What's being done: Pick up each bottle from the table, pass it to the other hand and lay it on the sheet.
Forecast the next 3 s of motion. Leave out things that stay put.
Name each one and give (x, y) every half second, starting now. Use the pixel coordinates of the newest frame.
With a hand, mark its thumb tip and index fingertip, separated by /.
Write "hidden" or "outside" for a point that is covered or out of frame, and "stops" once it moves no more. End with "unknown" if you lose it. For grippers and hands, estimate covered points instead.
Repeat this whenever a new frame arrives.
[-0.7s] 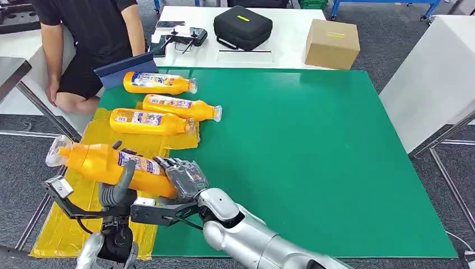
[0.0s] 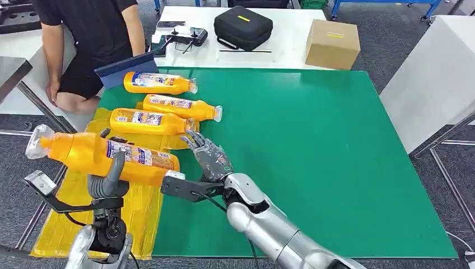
orange detergent bottle: (105, 158) (77, 146) (59, 151) (64, 163) (81, 171) (97, 180) (97, 180)
left robot hand: (120, 152)/(108, 130) (107, 145)/(77, 121) (89, 161)/(65, 127) (89, 179)/(72, 139) (103, 188)/(84, 149) (117, 197)/(95, 158) (85, 195)/(81, 150)
right robot hand: (171, 177)/(183, 137) (216, 157)/(226, 114) (253, 150)/(263, 105) (265, 151)/(275, 105) (263, 150)/(272, 105) (262, 149)/(270, 105) (265, 148)/(267, 101)

